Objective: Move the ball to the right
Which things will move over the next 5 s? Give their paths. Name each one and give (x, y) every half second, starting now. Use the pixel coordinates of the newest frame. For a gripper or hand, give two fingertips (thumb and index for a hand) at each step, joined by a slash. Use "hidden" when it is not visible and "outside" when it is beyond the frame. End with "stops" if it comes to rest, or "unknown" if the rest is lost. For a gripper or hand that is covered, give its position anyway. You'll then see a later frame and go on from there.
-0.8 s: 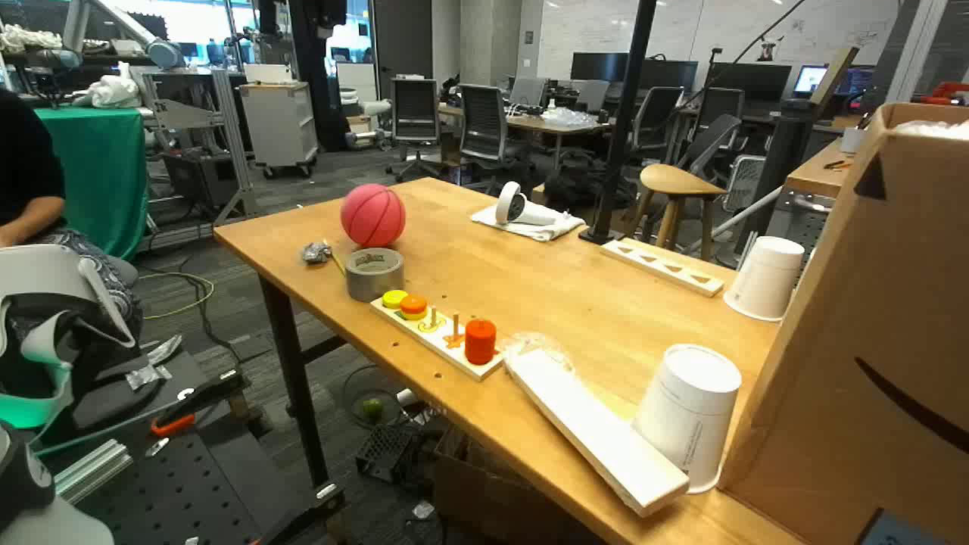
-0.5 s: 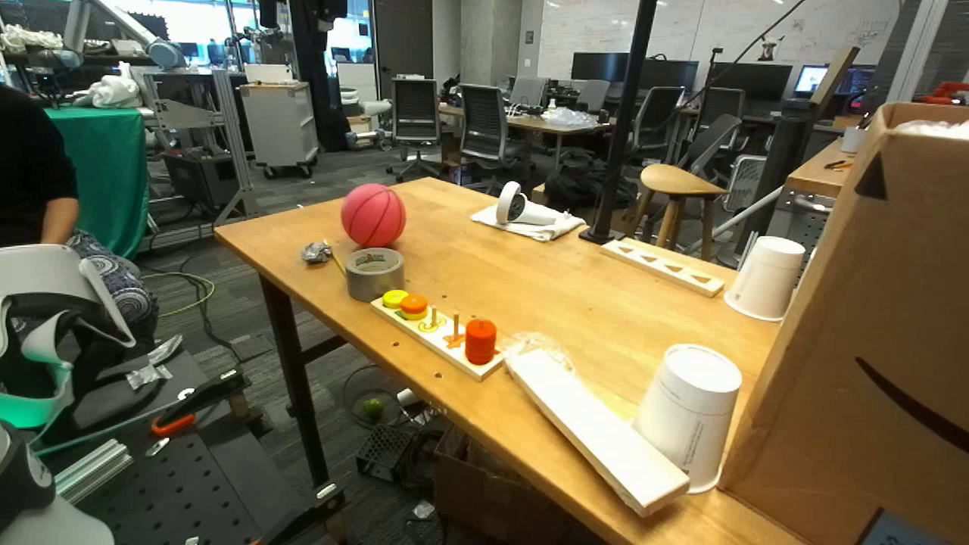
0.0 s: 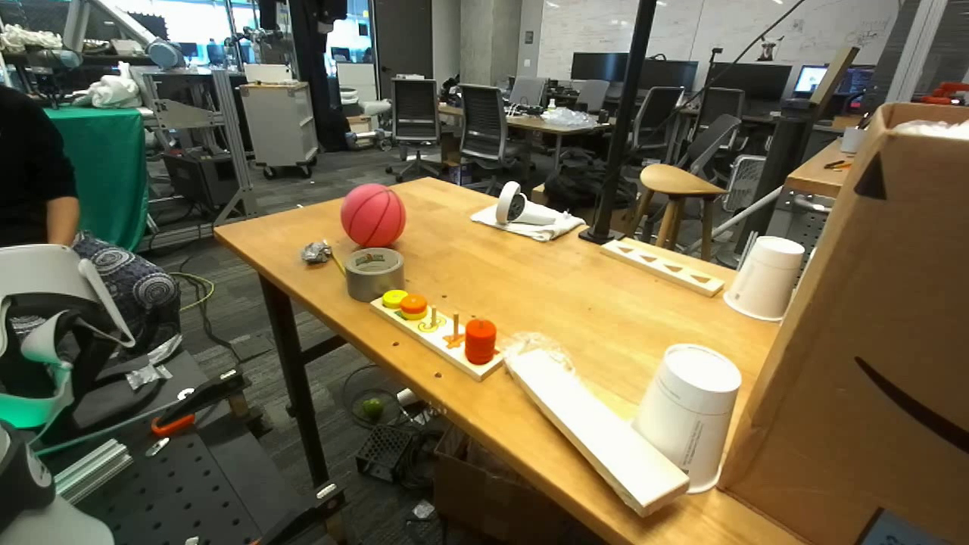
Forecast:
pink basketball: (372, 215) (372, 215) (372, 215) (372, 215) (372, 215) (372, 215) (392, 222) (429, 242) (459, 269) (505, 291) (499, 292)
gripper: (319, 52)/(271, 32) (318, 71)/(269, 57) (317, 110)/(270, 97) (313, 144)/(269, 125) (309, 171)/(268, 151) (316, 200)/(278, 177) (350, 215)/(311, 195) (412, 170)/(363, 167) (364, 144)/(316, 149) (350, 181)/(303, 180) (346, 215)/(300, 208)

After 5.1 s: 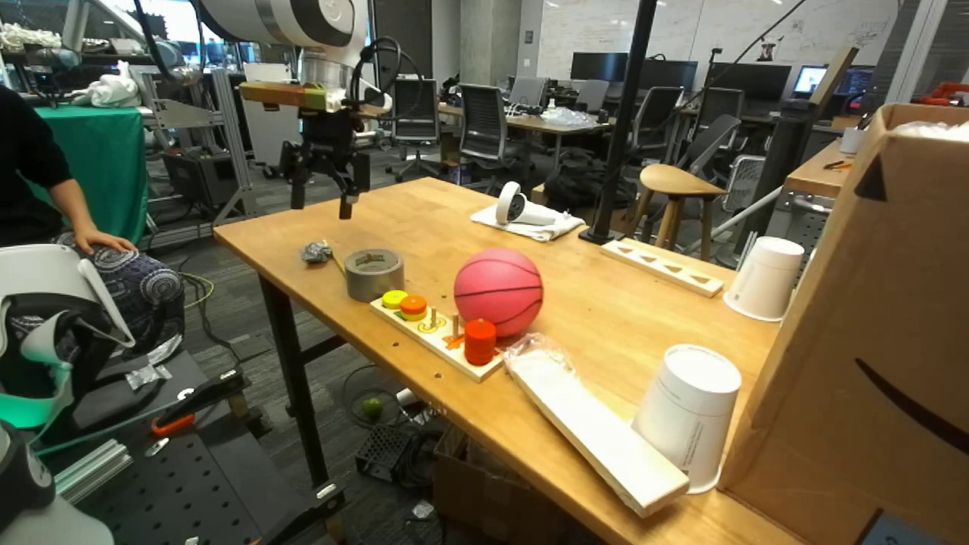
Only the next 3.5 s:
pink basketball: (498, 292) (485, 286) (472, 280) (471, 278) (520, 288) (607, 311) (661, 321) (653, 313)
human hand: (89, 254)/(126, 251) (101, 268)/(132, 268) (113, 281)/(138, 284) (123, 292)/(142, 297) outside outside outside outside
gripper: (345, 218)/(300, 210) (346, 237)/(301, 226) (361, 239)/(313, 228) (383, 243)/(333, 231) (454, 269)/(396, 259) (649, 199)/(581, 216) (671, 142)/(620, 171) (648, 155)/(604, 181)

